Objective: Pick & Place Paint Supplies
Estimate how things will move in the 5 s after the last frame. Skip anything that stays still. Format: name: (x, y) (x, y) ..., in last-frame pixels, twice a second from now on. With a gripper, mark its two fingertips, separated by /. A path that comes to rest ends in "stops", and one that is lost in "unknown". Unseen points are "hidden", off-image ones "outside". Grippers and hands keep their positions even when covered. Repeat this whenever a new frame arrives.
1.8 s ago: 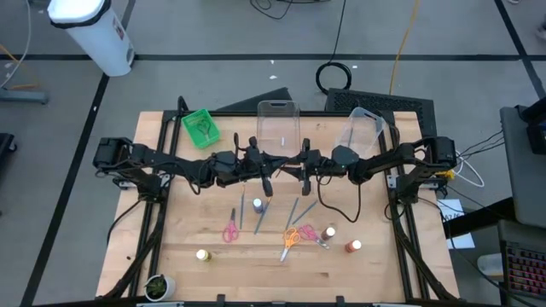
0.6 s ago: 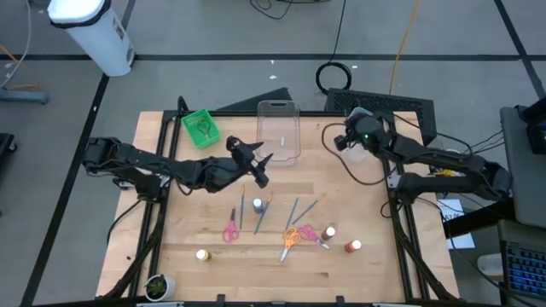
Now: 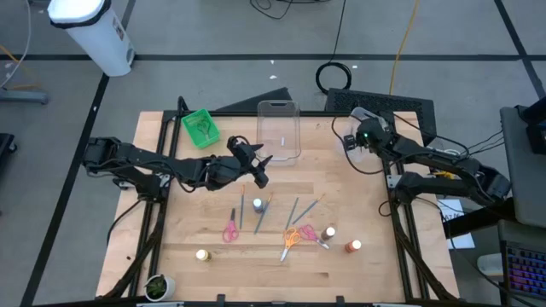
blue paintbrush: (242, 207) (242, 207) (242, 207) (242, 207) (242, 207) (242, 207) (237, 207) (247, 200) (262, 185) hidden hidden
purple paint bottle: (258, 206) (258, 206) (258, 206) (265, 208) (277, 211) (289, 215) (291, 215) (289, 211) stops
pink scissors: (231, 228) (231, 228) (231, 228) (231, 228) (231, 228) (231, 228) (221, 226) (213, 225) stops
robot's left gripper: (264, 144)/(273, 155) (258, 153)/(267, 162) (247, 171)/(257, 177) (232, 183)/(244, 187) (237, 187)/(248, 190) (240, 187)/(246, 189) (245, 187)/(246, 188) (262, 181)/(262, 181) (290, 161)/(290, 162) (303, 152)/(303, 152) (304, 158)/(304, 158)
robot's right gripper: (358, 130)/(361, 130) (348, 134)/(355, 130) (337, 144)/(341, 138) (332, 155)/(334, 149) (331, 162)/(332, 155) (331, 163)/(332, 156) (331, 163)/(332, 156) (331, 163)/(332, 156) (322, 161)/(323, 154) (306, 164)/(307, 153) (291, 164)/(291, 153)

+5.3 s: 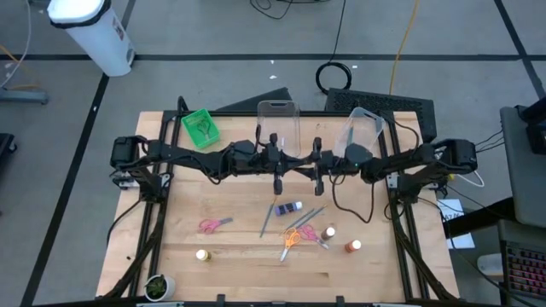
blue paintbrush: hidden hidden (311, 146) hidden hidden hidden hidden (361, 140) stops
robot's left gripper: (304, 162)/(304, 162) (300, 149)/(301, 153) (280, 136)/(286, 148) (278, 141)/(283, 152) (278, 140)/(283, 151) (277, 140)/(283, 151) (273, 159)/(279, 169) (273, 190)/(278, 200) (266, 190)/(273, 199) (265, 197)/(266, 198) (262, 196)/(264, 197)
robot's right gripper: (290, 166)/(290, 163) (290, 165)/(290, 165) (323, 128)/(323, 127) (355, 129)/(355, 128) (355, 134)/(358, 133) (350, 125)/(359, 121) (323, 156)/(324, 146) (326, 186)/(326, 173) (328, 194)/(327, 180) stops

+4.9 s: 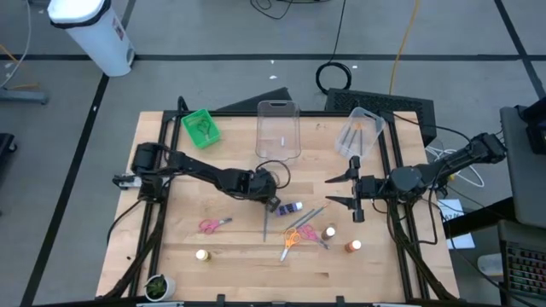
blue paintbrush: (266, 219) (248, 247) (240, 264) (232, 281) (227, 291) hidden hidden hidden hidden hidden (288, 223)
robot's left gripper: (265, 197)/(266, 198) (255, 207)/(258, 210) (238, 252)/(235, 264) (240, 260)/(234, 272) (247, 249)/(241, 262) (248, 258)/(240, 270) (242, 284)/(234, 298) (236, 282)/(229, 295) (240, 276)/(237, 282) (247, 269)/(247, 269) (271, 239)/(271, 239)

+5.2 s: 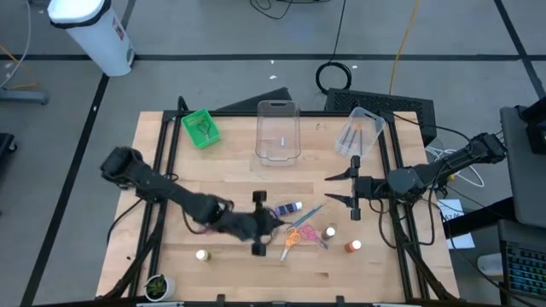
blue paintbrush: (288, 223) (288, 198) (288, 172) (286, 169) (284, 170) (282, 171) hidden hidden hidden hidden hidden
robot's left gripper: (284, 221)/(284, 221) (289, 177)/(289, 177) (291, 166)/(291, 166) (291, 164)/(291, 164) (291, 165)/(291, 165) (285, 154)/(287, 160) (280, 158)/(284, 171) (279, 158)/(284, 171) (279, 158)/(284, 171) (261, 188)/(260, 202) (208, 204)/(210, 218)
robot's right gripper: (326, 192)/(327, 179) (319, 181)/(322, 169) (291, 175)/(293, 162) (281, 175)/(281, 163) (279, 169)/(279, 165) (287, 164)/(287, 164) (350, 125)/(351, 124) (358, 131)/(360, 131) (349, 128)/(359, 125) (331, 138)/(336, 130) (329, 137)/(333, 129)

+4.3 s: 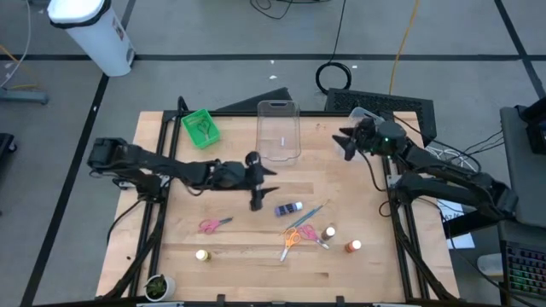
pink scissors: (213, 225) (213, 225) (213, 225) (213, 225) (213, 225) (217, 188) (206, 131) (203, 124) hidden hidden (206, 131)
robot's left gripper: (278, 173)/(280, 187) (221, 204)/(221, 219) (201, 202)/(204, 215) (202, 210)/(205, 222) (206, 217)/(207, 219) (212, 194)/(213, 194) (194, 134)/(194, 134) (199, 130)/(200, 130) (194, 132)/(199, 132) (212, 130)/(219, 134) (229, 199)/(225, 214)

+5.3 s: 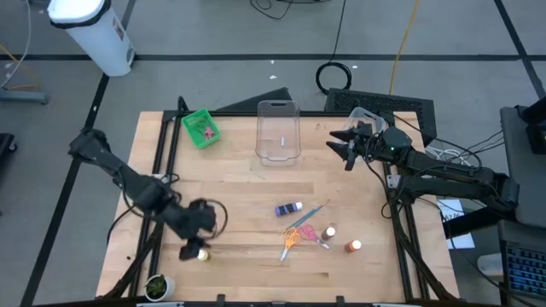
yellow paint bottle: (204, 255) hidden hidden hidden hidden hidden (268, 172) (270, 163) (273, 155) (285, 141) (291, 132)
robot's left gripper: (214, 231)/(212, 246) (201, 246)/(202, 260) (199, 245)/(200, 261) (200, 245)/(200, 261) (205, 247)/(204, 254) (240, 211)/(241, 218) (261, 162)/(263, 169) (264, 159)/(265, 166) (266, 154)/(267, 161) (279, 125)/(284, 142) (281, 81)/(291, 100)
robot's right gripper: (328, 140)/(331, 132) (327, 141)/(331, 132) (328, 140)/(331, 132) (327, 141)/(331, 132) (328, 140)/(330, 132) (326, 141)/(329, 132) (301, 157)/(304, 145) (273, 169)/(274, 154) (271, 168)/(272, 159) (280, 148)/(281, 144) (295, 131)/(296, 127)

